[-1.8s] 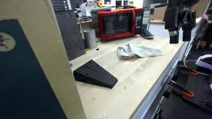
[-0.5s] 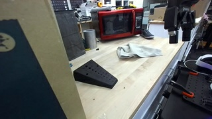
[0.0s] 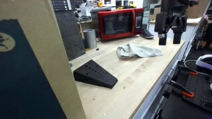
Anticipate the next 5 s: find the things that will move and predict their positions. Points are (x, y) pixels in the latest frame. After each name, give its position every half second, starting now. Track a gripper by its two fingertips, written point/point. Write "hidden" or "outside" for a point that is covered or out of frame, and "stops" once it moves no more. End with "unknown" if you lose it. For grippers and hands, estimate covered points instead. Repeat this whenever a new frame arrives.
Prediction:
gripper: (175, 44)/(163, 45) (162, 48)/(149, 47) (150, 48)/(136, 47) (133, 48)/(120, 47) (125, 51)/(115, 53) (128, 47)/(120, 51) (136, 45)/(128, 51) (135, 45)/(128, 51) (138, 46)/(132, 53) (140, 47)/(136, 55) (137, 52)/(136, 57)

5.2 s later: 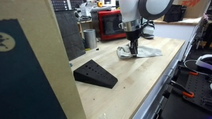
light grey cloth: (137, 51) (137, 52) (136, 52) (134, 49) (133, 48) (127, 47) (125, 48) (124, 49) stops
gripper: (136, 54)/(135, 57) (134, 53)/(134, 54) (130, 48)/(130, 48) (125, 38)/(125, 38) (117, 36)/(117, 36) (108, 34)/(108, 34) (106, 30)/(105, 30) (111, 27)/(108, 28) (118, 32)/(110, 34) (132, 32)/(123, 36) (134, 36)/(125, 41)

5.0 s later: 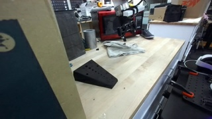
light grey cloth: (123, 49) (123, 49) (123, 49) (123, 49) (123, 48) (126, 44) (128, 51) (127, 64) stops
gripper: (134, 36)/(125, 41) (132, 43)/(124, 47) (129, 46)/(126, 48) (127, 46)/(127, 46) (130, 41)/(130, 41) (127, 32)/(127, 32) (133, 13)/(130, 13) (123, 13)/(108, 13) (122, 27)/(109, 28) (132, 35)/(121, 40) (137, 39)/(129, 45)

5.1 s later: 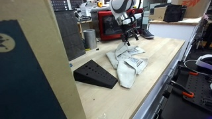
light grey cloth: (127, 64) (127, 64) (127, 64) (127, 64) (127, 64) (127, 64) (128, 64) (134, 61) (143, 55) (146, 53) (146, 53)
gripper: (137, 40)/(130, 45) (137, 40)/(129, 44) (139, 40)/(132, 44) (146, 42)/(139, 46) (146, 51)/(140, 55) (141, 51)/(139, 53) (142, 51)/(141, 51) (149, 46)/(149, 46) (157, 41)/(157, 41) (157, 38)/(158, 41) (156, 36)/(156, 41)

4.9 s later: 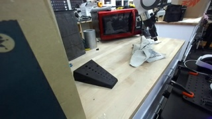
light grey cloth: (146, 53) (146, 53) (146, 53) (146, 53) (147, 53) (146, 53) (145, 52) (144, 51) (155, 52) (158, 61) (159, 67)
gripper: (156, 36)/(156, 40) (158, 43)/(155, 48) (155, 50)/(150, 55) (149, 52)/(142, 56) (148, 57)/(143, 60) (145, 58)/(144, 59) (139, 51)/(138, 52) (142, 48)/(141, 48) (161, 45)/(160, 46) (164, 34)/(162, 36) (149, 34)/(140, 35)

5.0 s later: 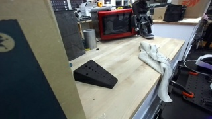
light grey cloth: (159, 67) (159, 67) (159, 67) (159, 68) (158, 66) (156, 62) (148, 60) (138, 58) (133, 58) stops
gripper: (149, 34)/(140, 35) (150, 44)/(140, 48) (154, 45)/(144, 50) (154, 49)/(150, 51) (151, 48)/(151, 49) (138, 40)/(138, 40) (119, 36)/(118, 36) (113, 35)/(109, 34) (125, 35)/(114, 35) (141, 38)/(130, 41) (155, 48)/(146, 55)

